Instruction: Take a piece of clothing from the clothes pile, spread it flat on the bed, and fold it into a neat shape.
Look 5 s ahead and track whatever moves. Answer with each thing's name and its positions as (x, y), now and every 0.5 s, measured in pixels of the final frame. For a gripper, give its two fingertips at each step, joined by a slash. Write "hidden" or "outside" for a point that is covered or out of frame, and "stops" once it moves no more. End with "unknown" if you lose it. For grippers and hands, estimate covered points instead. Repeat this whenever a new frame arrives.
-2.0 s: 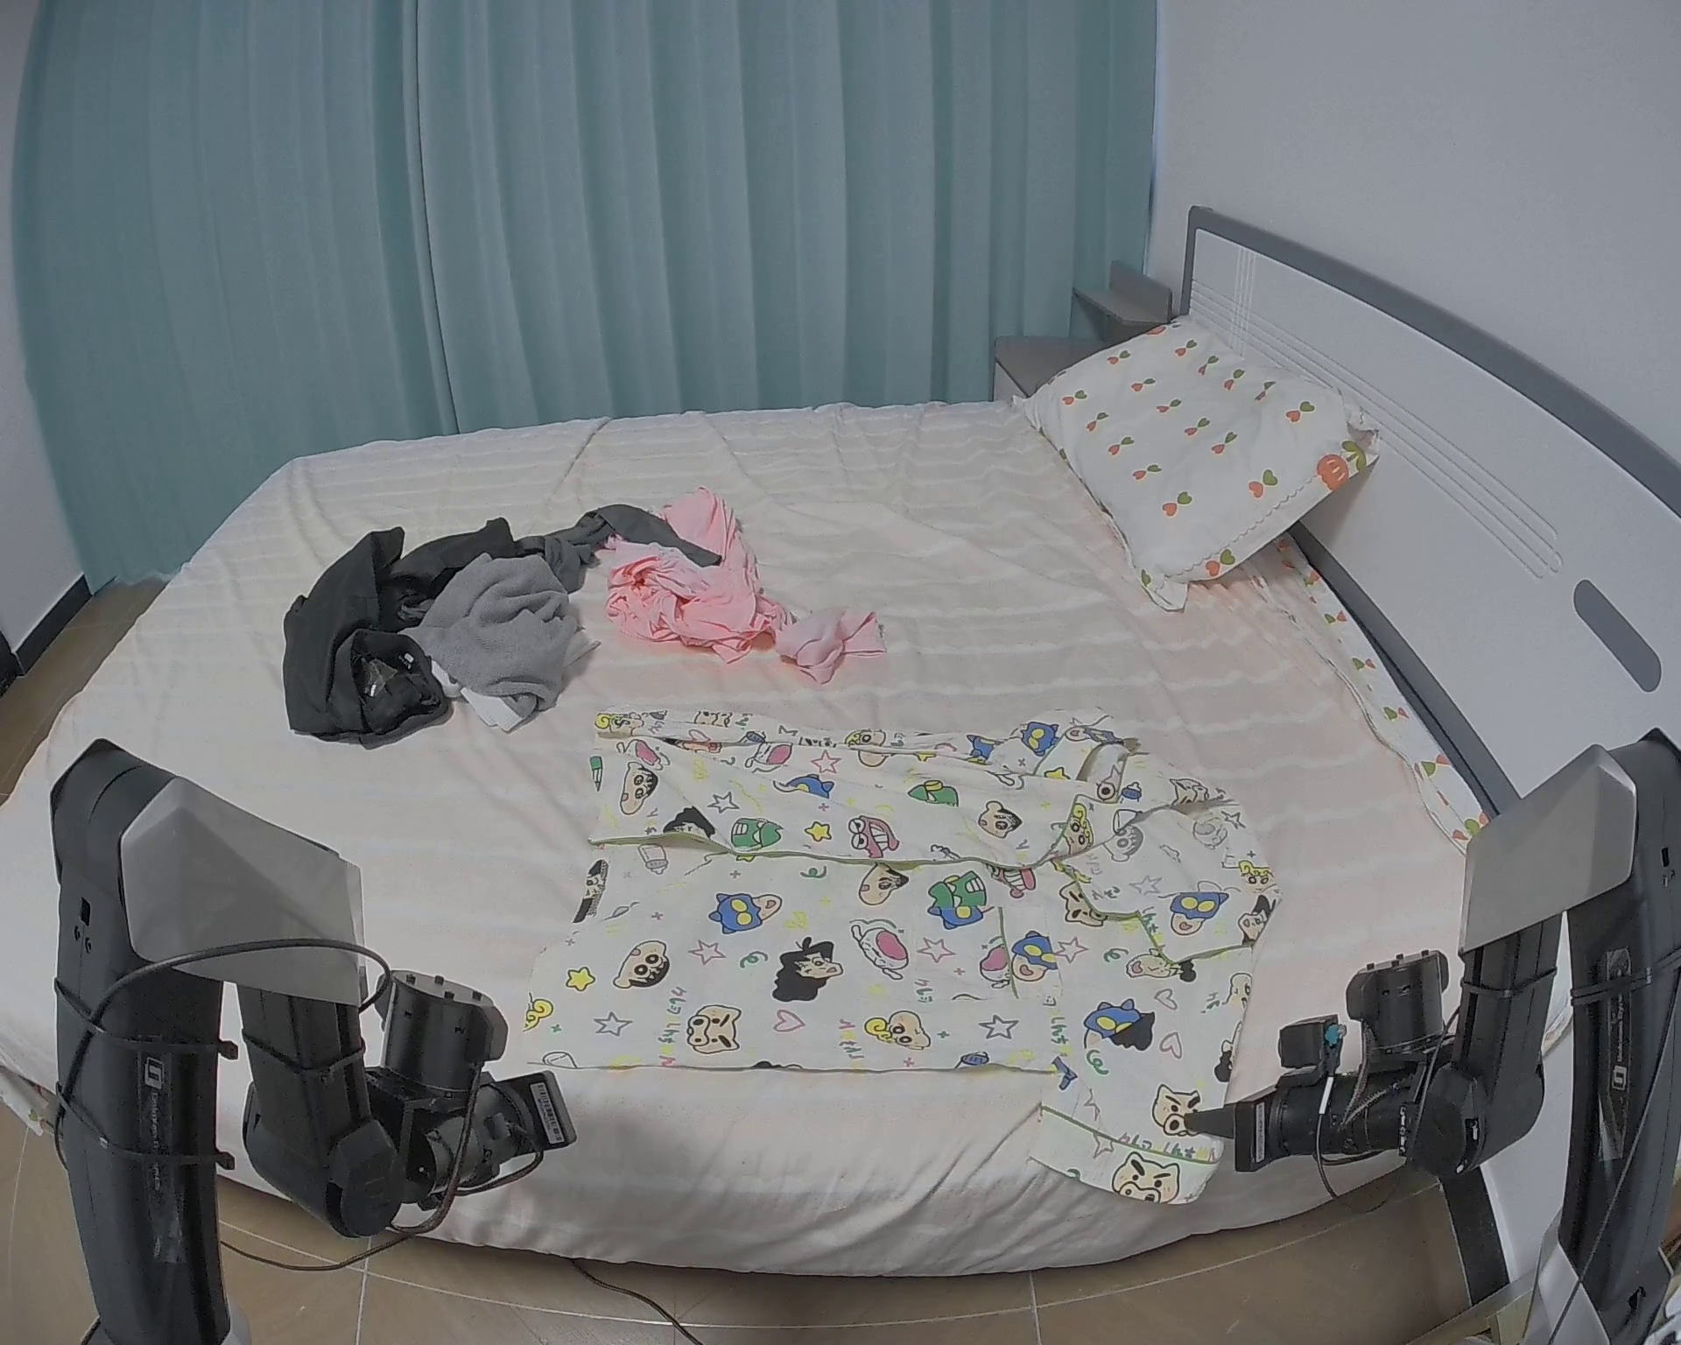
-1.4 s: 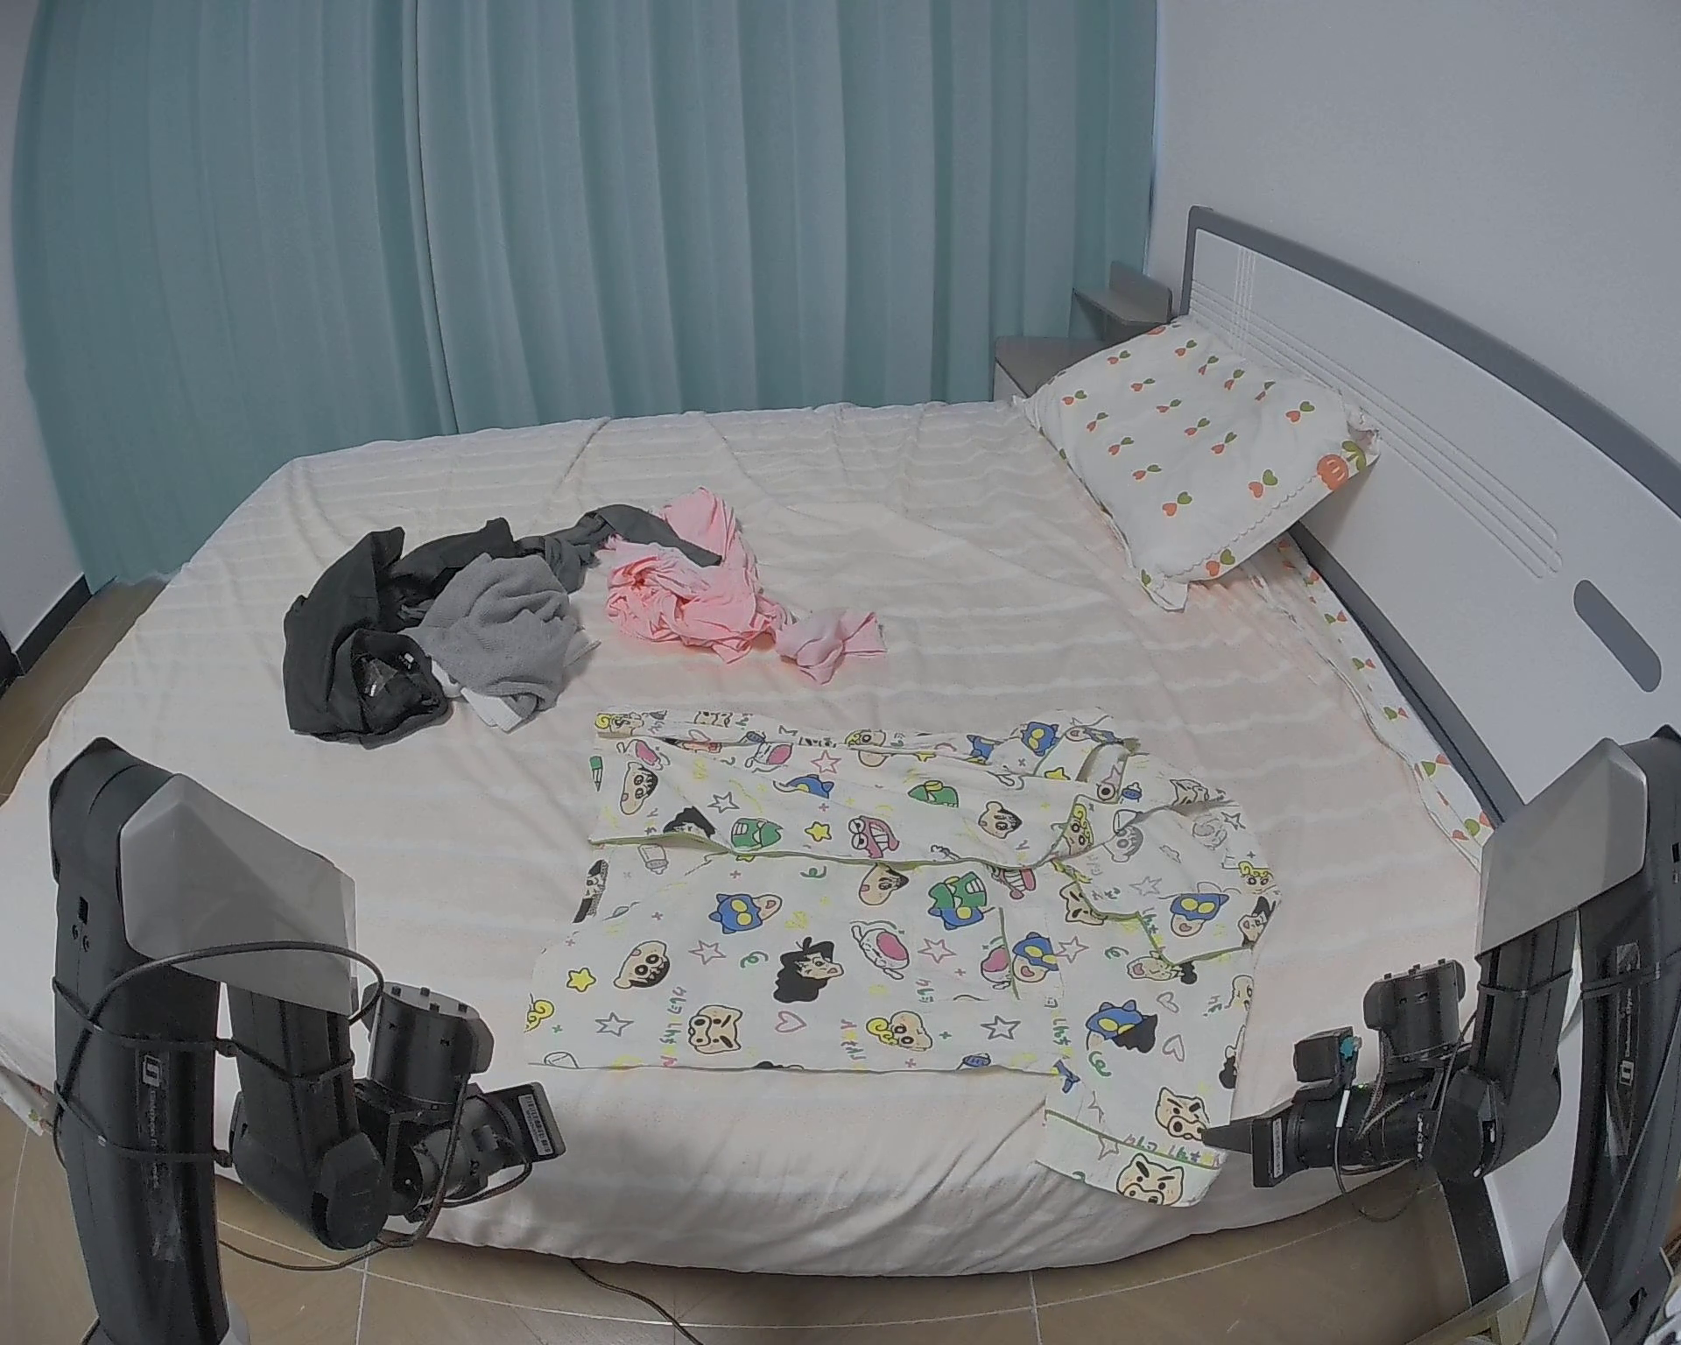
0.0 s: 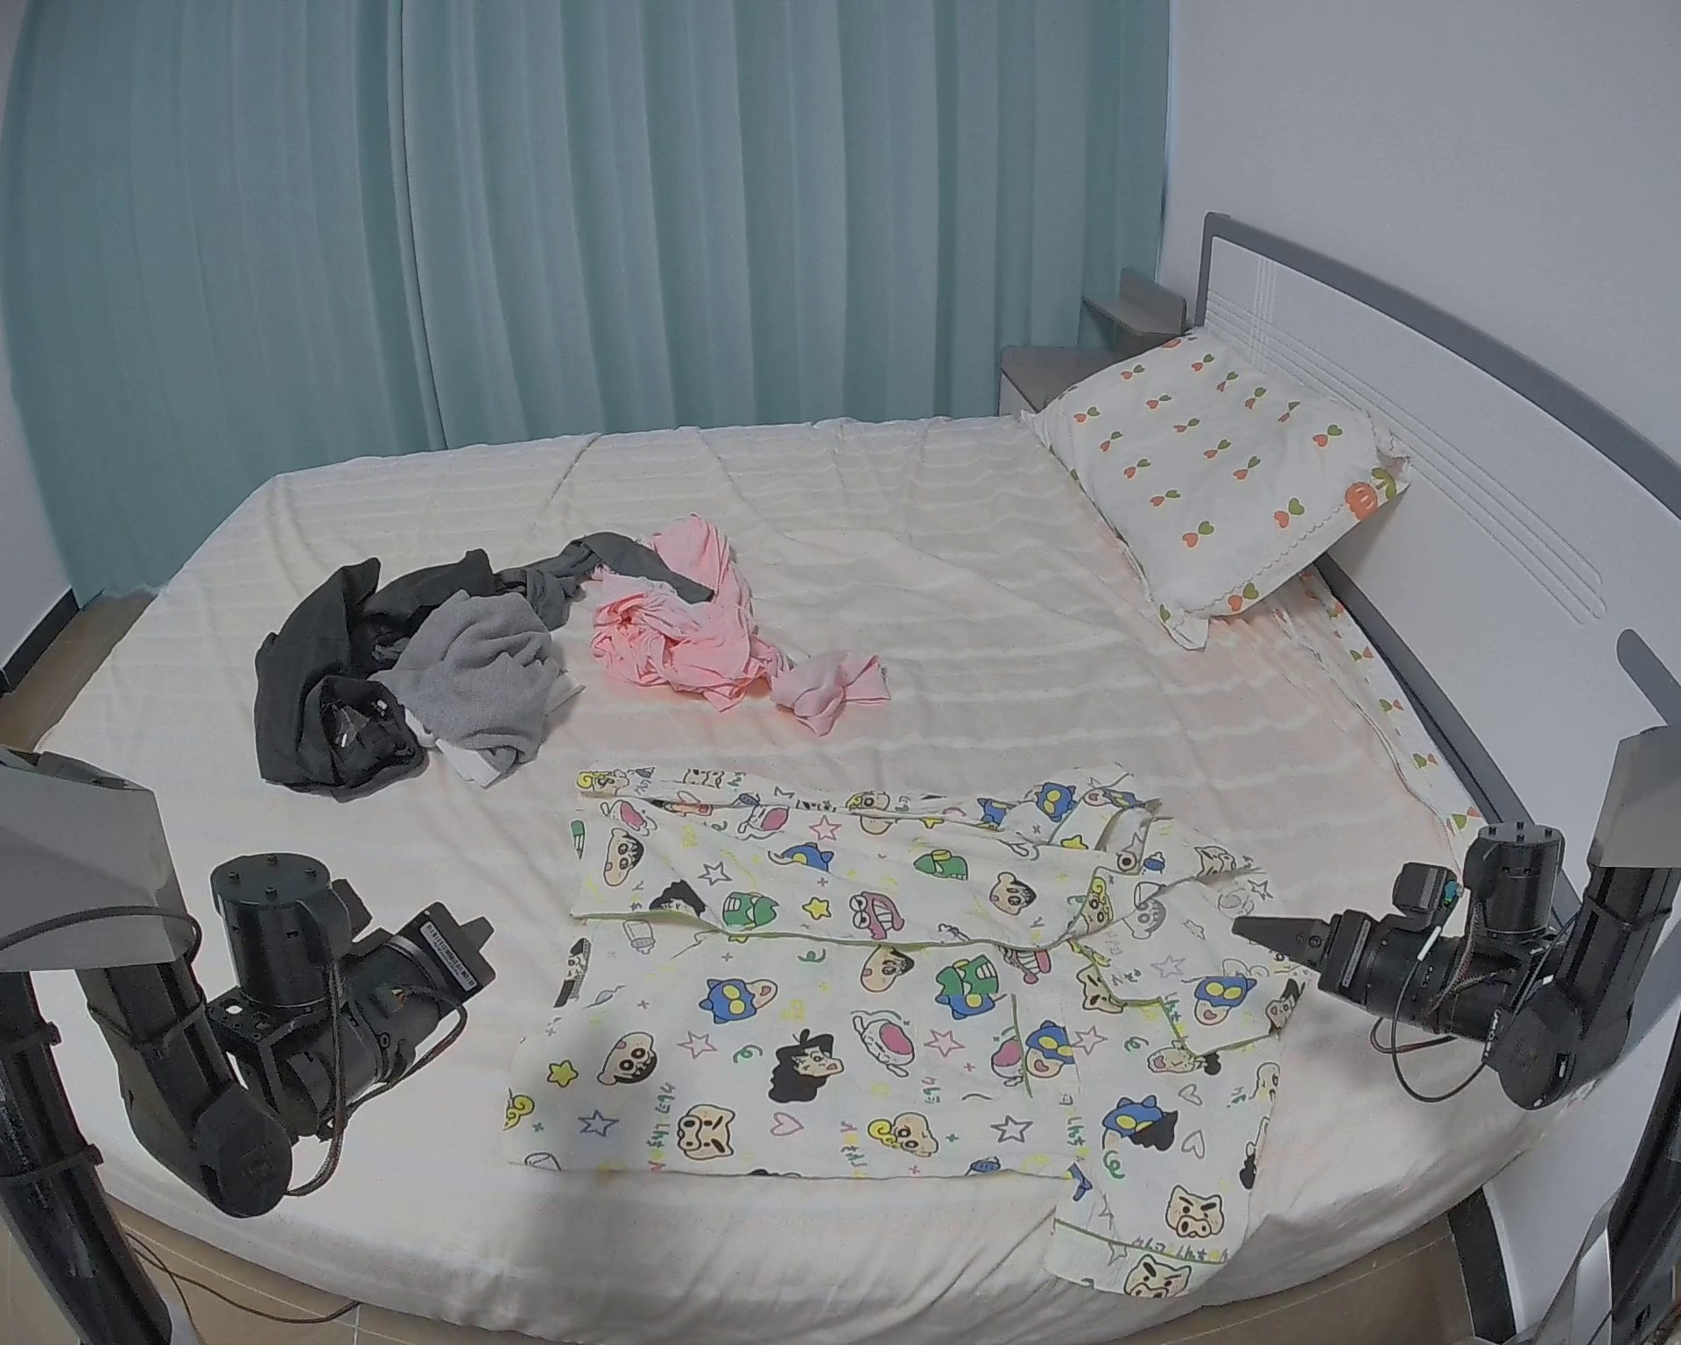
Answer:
white cartoon-print pajama shirt: (930, 1006) (930, 1038) (930, 1069) (930, 1068) (932, 1063) (934, 1045) stops
robot's right gripper: (1237, 911)/(1293, 947) (1156, 794)/(1216, 851) (1059, 841)/(1134, 895) (1048, 847)/(1110, 890) (1076, 800)/(1079, 803) (1068, 672)/(1080, 682) (1041, 628)/(1113, 685) (1047, 690)/(1127, 731) (1122, 772)/(1192, 814) (1118, 799)/(1152, 818) (1172, 783)/(1175, 785)

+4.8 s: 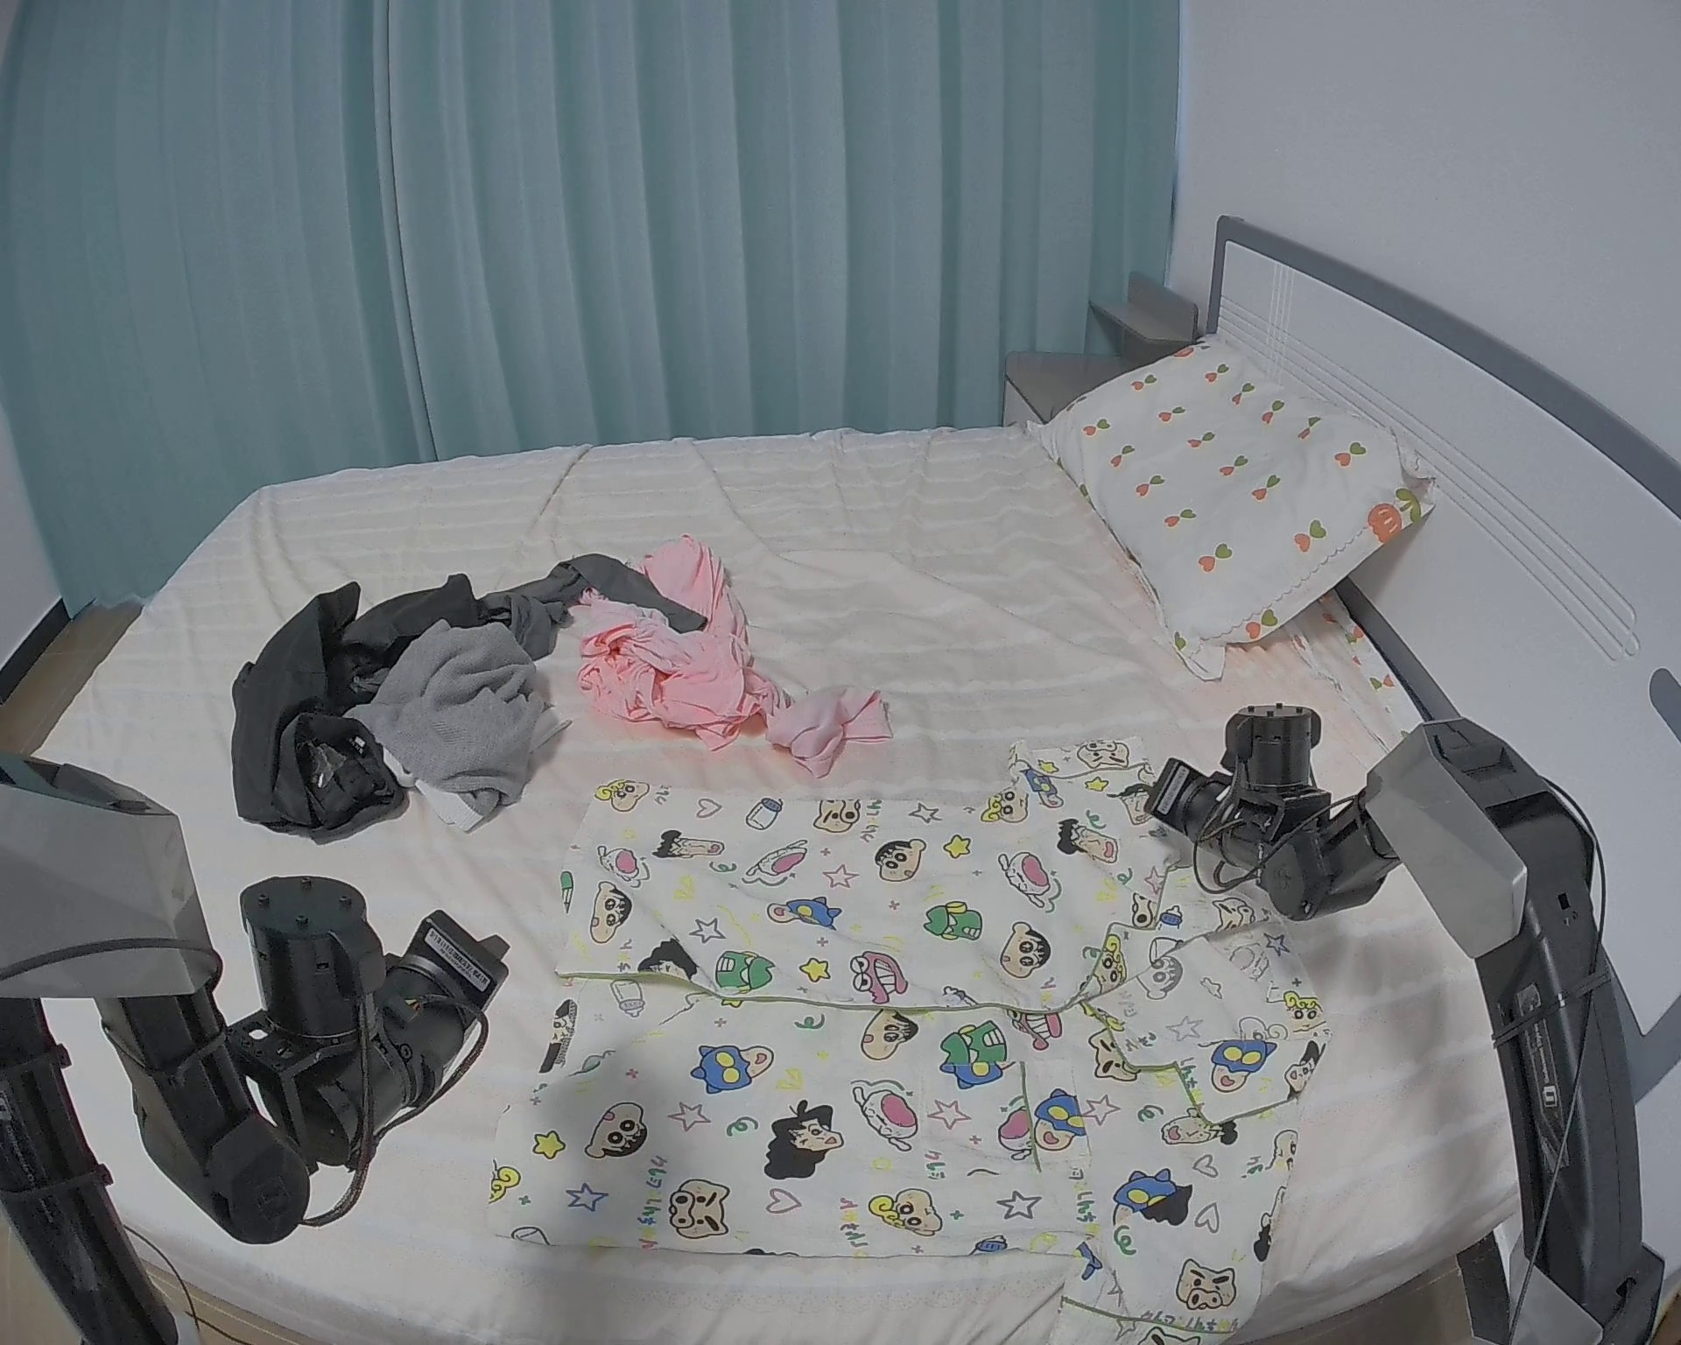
white cartoon-print pajama shirt: (930, 1043) (930, 1043) (930, 1043) (930, 1043) (930, 982) (930, 929) (930, 913) stops
robot's left gripper: (496, 951)/(499, 946) (496, 948)/(498, 944) (505, 919)/(508, 915) (529, 995)/(532, 991) (526, 1070)/(530, 1068) (492, 1084)/(497, 1083) (498, 1055)/(502, 1053) (475, 1073)/(564, 1042) (508, 1073)/(603, 1047) (558, 1056)/(563, 1054) (533, 1046)/(538, 1045)
robot's right gripper: (1165, 786)/(1168, 788) (1180, 785)/(1183, 787) (1186, 798)/(1253, 848) (1244, 878)/(1308, 927) (1259, 934)/(1321, 975) (1251, 942)/(1313, 981) (1226, 964)/(1290, 999) (1223, 967)/(1288, 1001) (1220, 969)/(1285, 1003) (1217, 980)/(1283, 1012) (1203, 1042)/(1277, 1054)

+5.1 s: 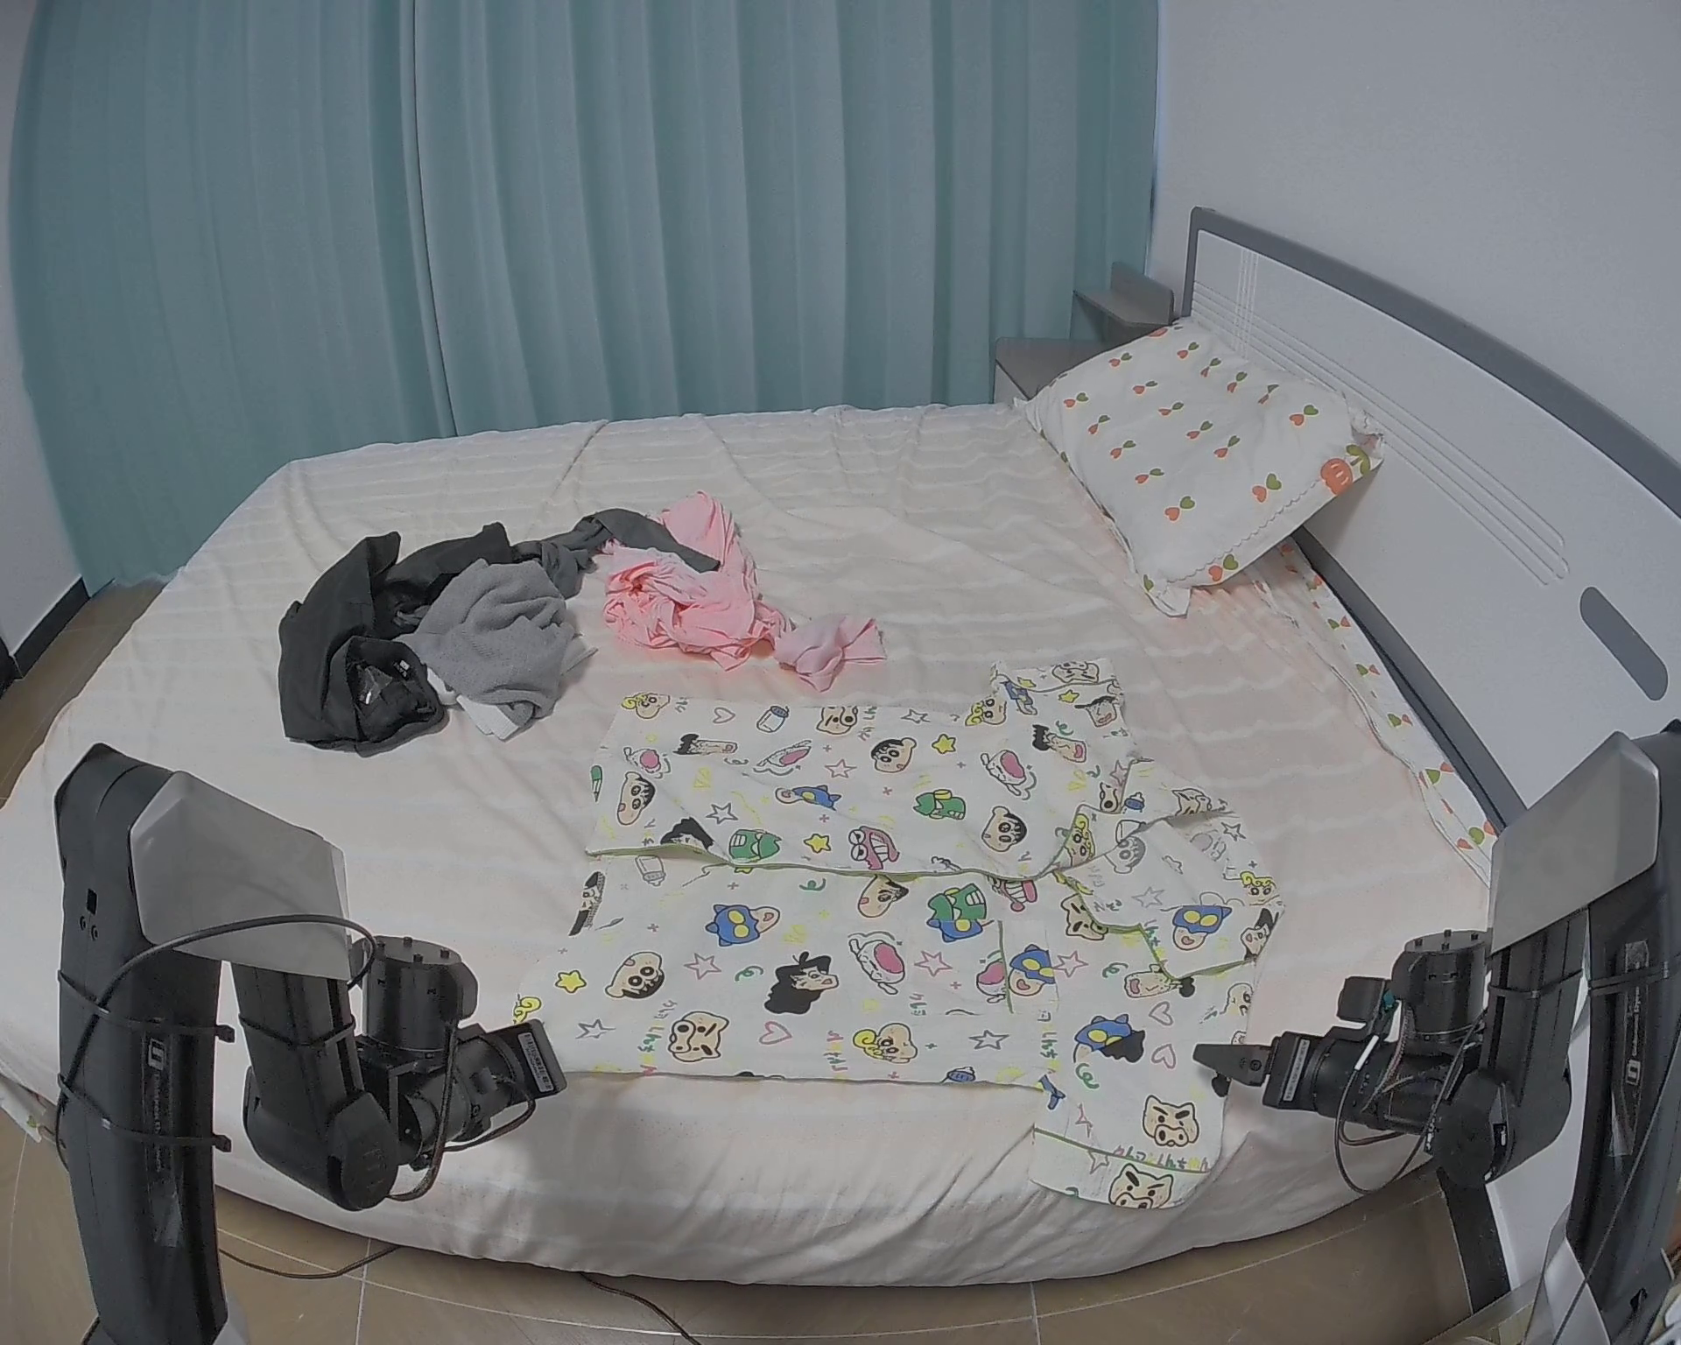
white cartoon-print pajama shirt: (927, 909) (927, 909) (927, 908) (926, 902) (917, 898) (908, 922) (901, 941) stops
robot's left gripper: (531, 1044)/(536, 1043) (528, 1045)/(533, 1044) (529, 1047)/(534, 1046) (524, 1028)/(528, 1027) (507, 1030)/(512, 1028) (487, 1056)/(491, 1054) (485, 1089)/(490, 1087) stops
robot's right gripper: (1195, 1056)/(1271, 1065) (1141, 1086)/(1219, 1082) (1140, 1082)/(1148, 1082) (1180, 1031)/(1182, 1031) (1201, 1035)/(1202, 1035) (1220, 1077)/(1222, 1077) (1221, 1099)/(1222, 1099) (1171, 1137)/(1228, 1122) (1125, 1153)/(1188, 1130) (1135, 1146)/(1206, 1125) (1110, 1143)/(1179, 1117)

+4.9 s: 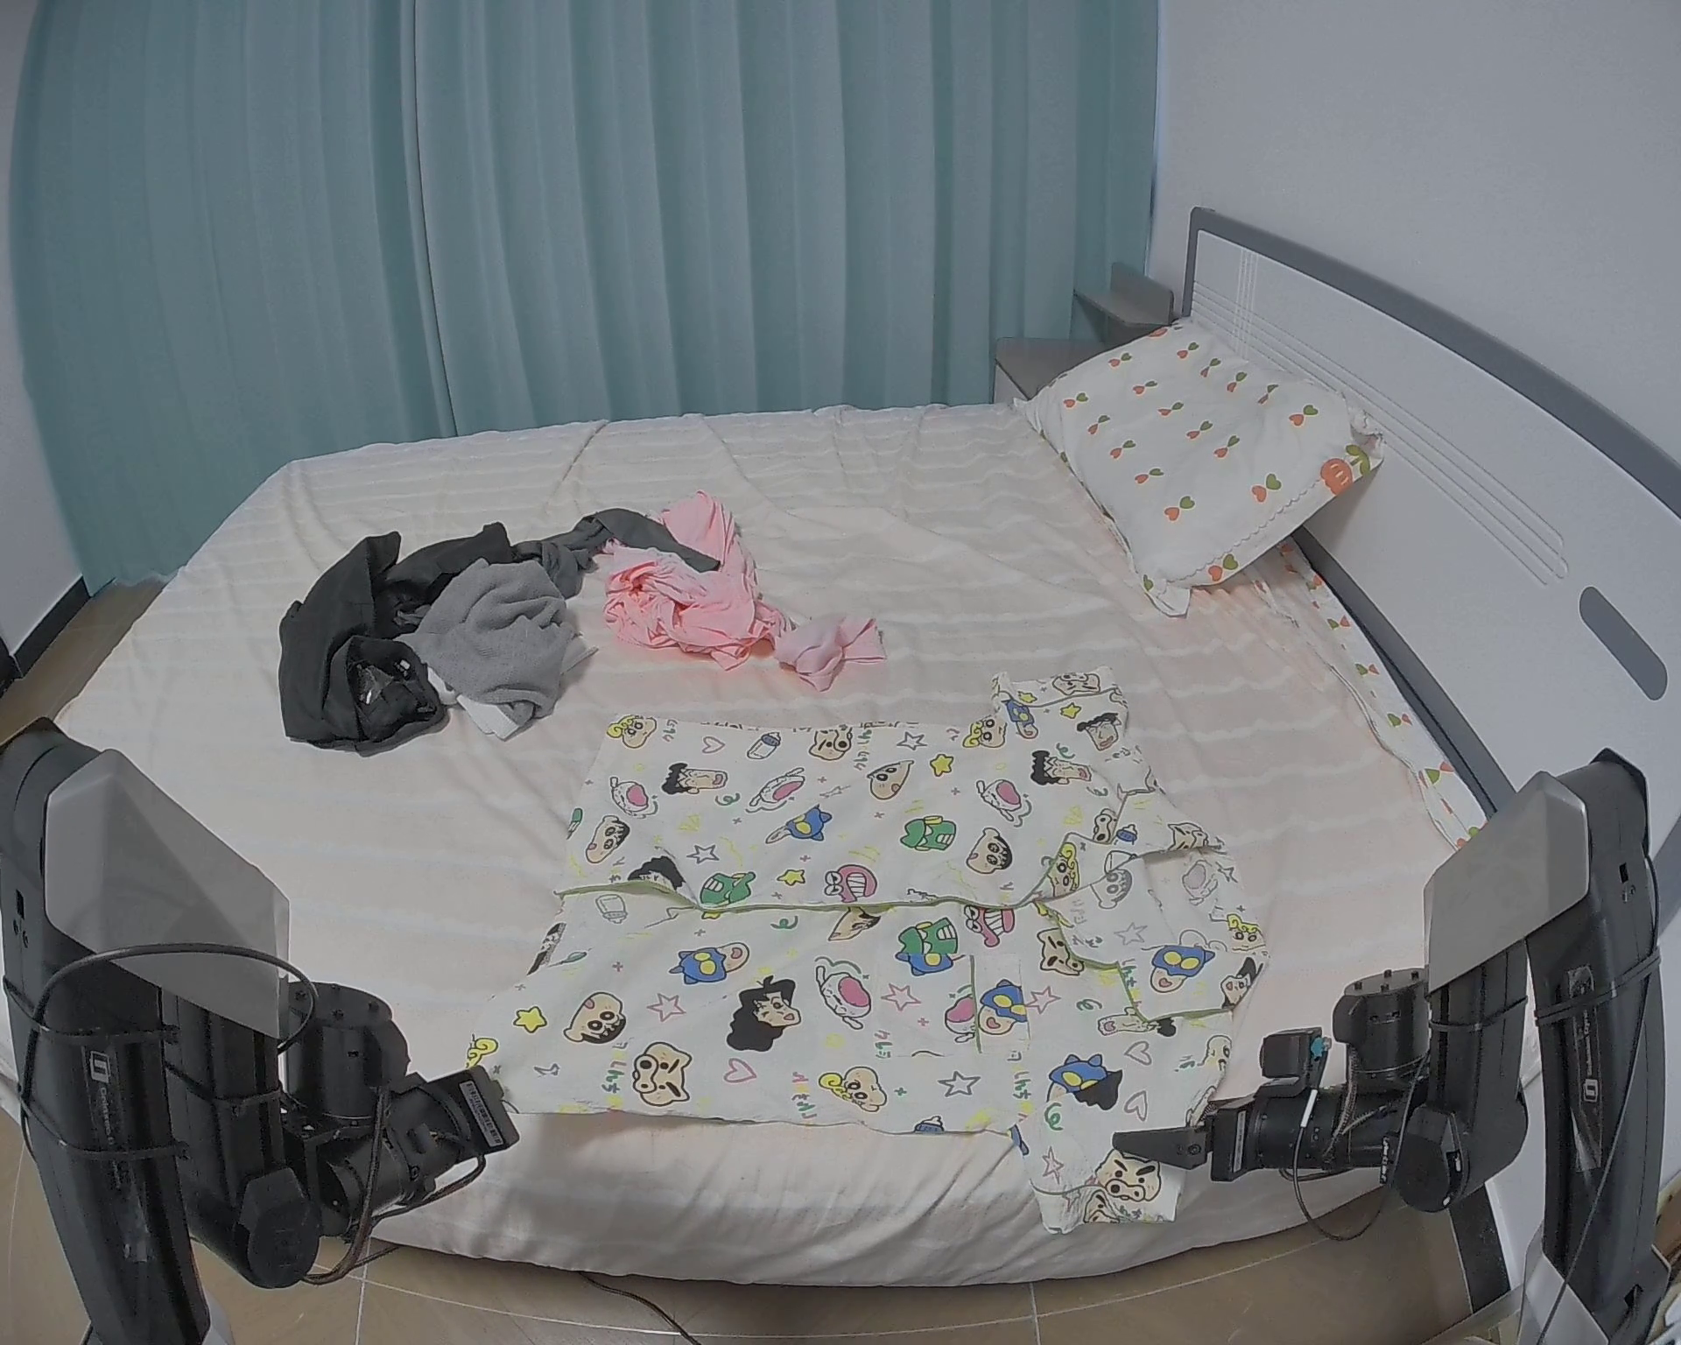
white cartoon-print pajama shirt: (901, 946) (901, 946) (906, 938) (905, 933) (904, 933) (904, 933) (904, 932) (904, 930) (909, 913) (906, 889) (898, 871)
robot's left gripper: (489, 1093)/(493, 1091) (494, 1089)/(499, 1087) (490, 1046)/(495, 1044) (481, 1007)/(485, 1005) (480, 1009)/(484, 1007) (479, 1010)/(484, 1008) (478, 1009)/(483, 1008) (477, 1008)/(482, 1007) (460, 956)/(465, 954) (471, 977)/(476, 975) (504, 956)/(509, 954)
robot's right gripper: (1115, 1138)/(1184, 1114) (1138, 1128)/(1141, 1127) (1176, 1090)/(1178, 1089) (1151, 1092)/(1154, 1091) (1147, 1105)/(1151, 1104) (1100, 1117)/(1158, 1095) (1079, 1118)/(1141, 1100) (1105, 1086)/(1118, 1083) (1143, 1025)/(1146, 1025) (1146, 939)/(1149, 939) (1149, 879)/(1151, 880)

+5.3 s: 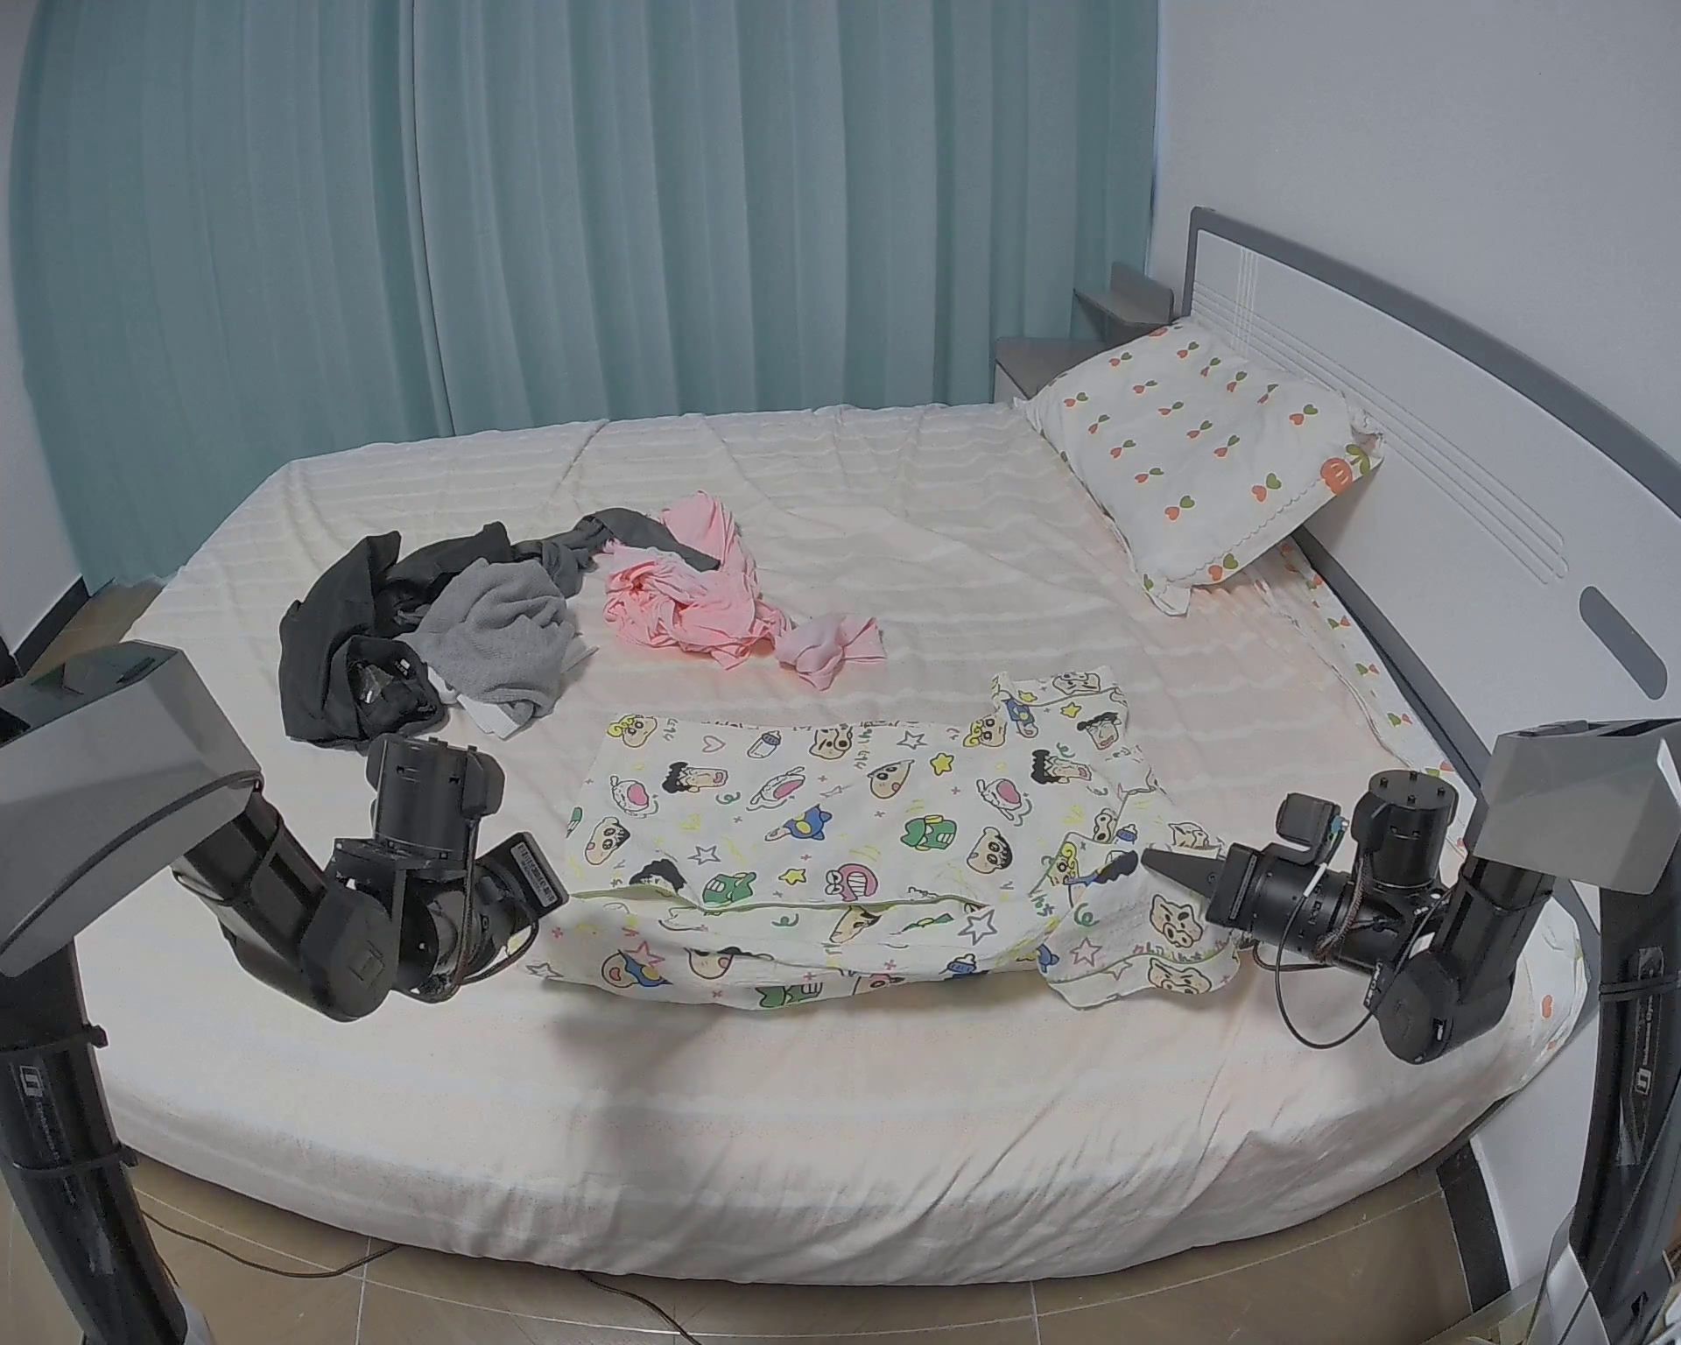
white cartoon-print pajama shirt: (893, 856) (890, 849) (890, 845) (890, 841) (890, 841) (890, 841) (890, 863) (889, 918) (888, 964) stops
robot's left gripper: (524, 893)/(528, 890) (548, 859)/(553, 856) (571, 837)/(574, 834) (536, 847)/(610, 784) (498, 825)/(570, 750) (466, 870)/(538, 776) (436, 975)/(473, 845) (435, 992)/(471, 860) (451, 1002)/(487, 875) (457, 1016)/(495, 892) (457, 1020)/(497, 897)
robot's right gripper: (1147, 850)/(1150, 851) (1146, 815)/(1149, 816) (1147, 813)/(1150, 814) (1134, 793)/(1177, 819) (1215, 789)/(1260, 833) (1224, 776)/(1271, 836) (1069, 830)/(1127, 905) (994, 875)/(1066, 945) (943, 969)/(1026, 1027) (914, 1011)/(1004, 1059) (904, 1031)/(1000, 1066)

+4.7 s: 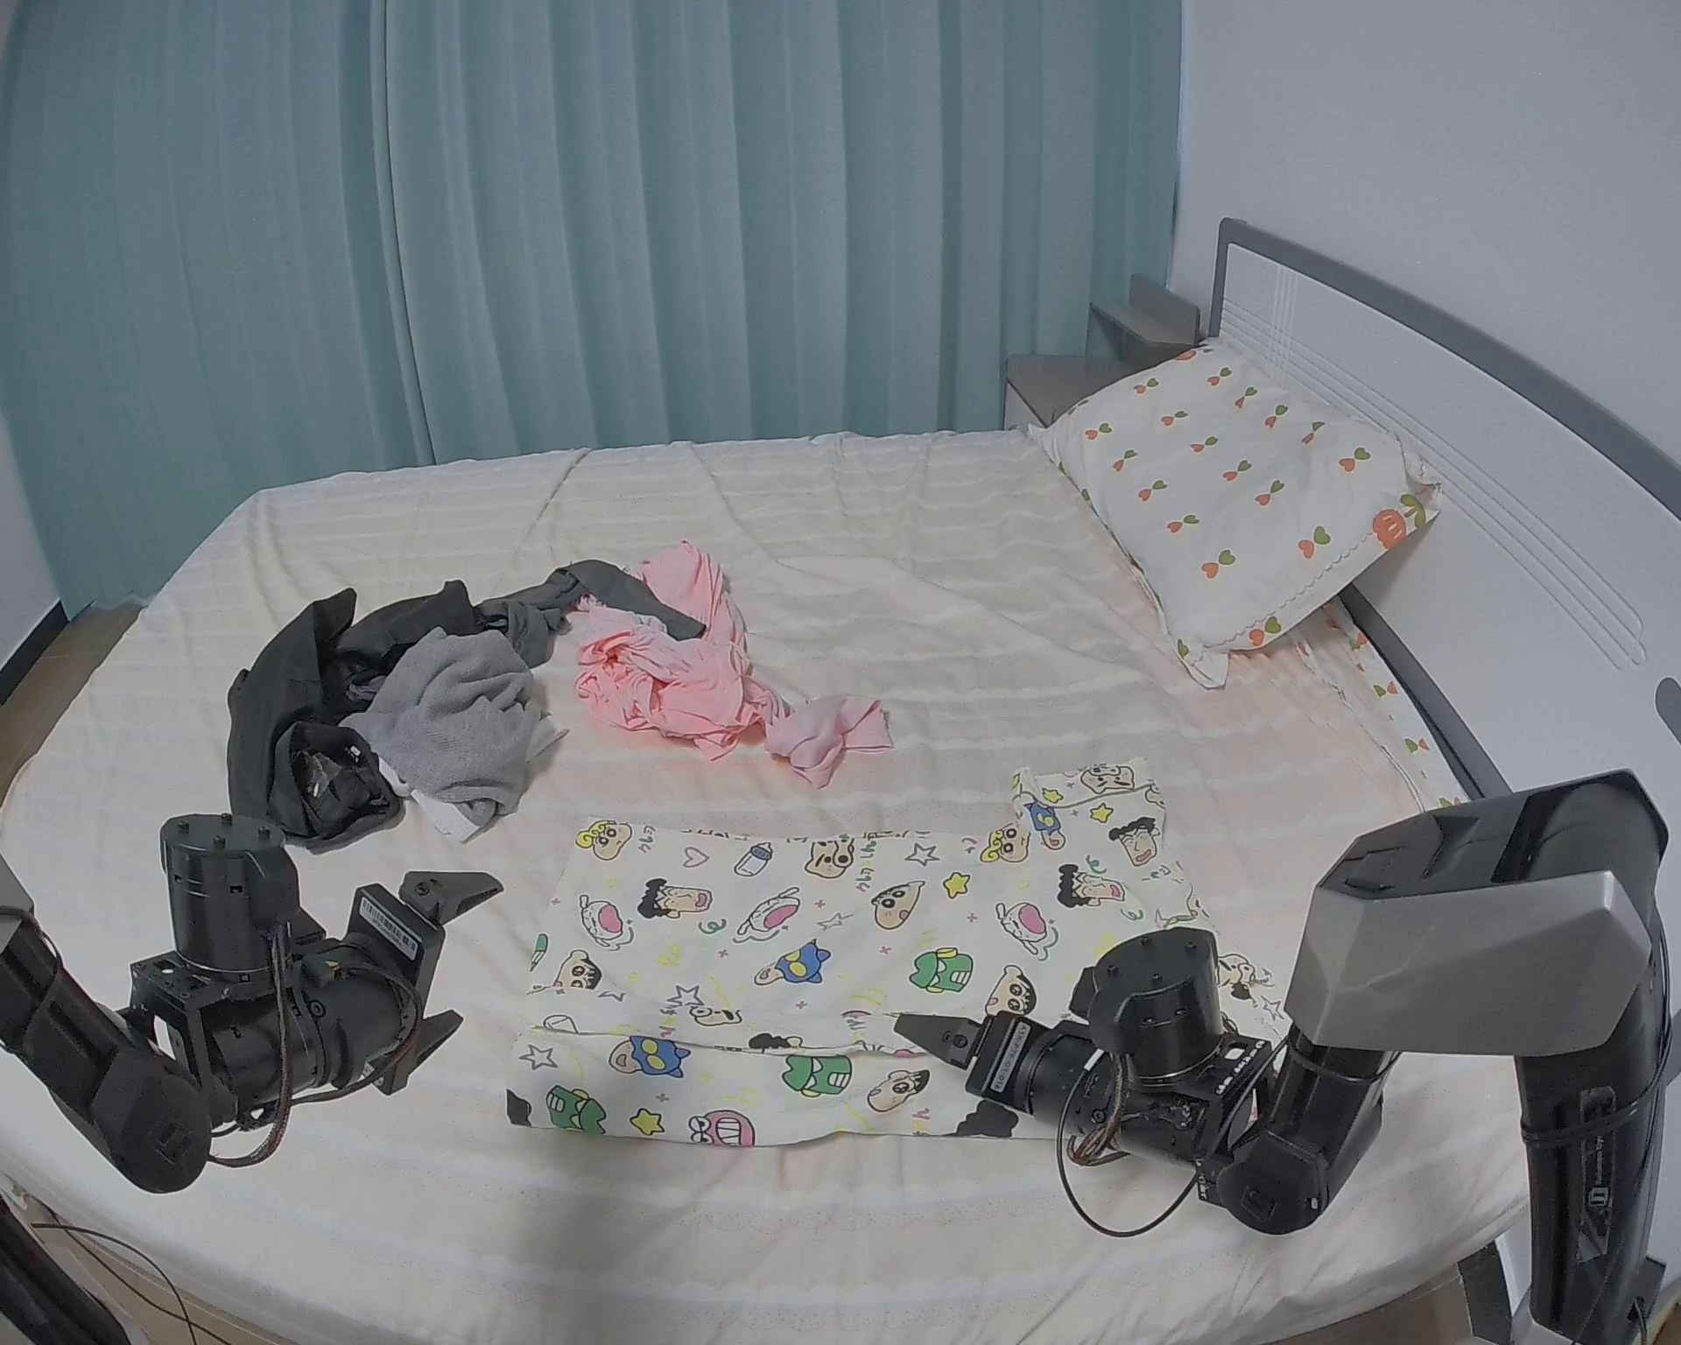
robot's left gripper: (456, 1016)/(495, 893) (458, 1022)/(498, 899) (456, 1022)/(496, 899) (457, 1025)/(497, 902) (458, 1025)/(498, 903) (469, 1037)/(511, 916) stops
robot's right gripper: (906, 1019)/(1000, 1058) (900, 1004)/(996, 1042) (918, 923)/(1012, 970) (931, 955)/(1031, 998) (1054, 938)/(1147, 980) (1179, 983)/(1258, 1007) (1189, 1007)/(1262, 1032) (1216, 1018)/(1219, 1019) (1229, 943)/(1232, 945) (1206, 950)/(1265, 978) (1198, 895)/(1265, 933)

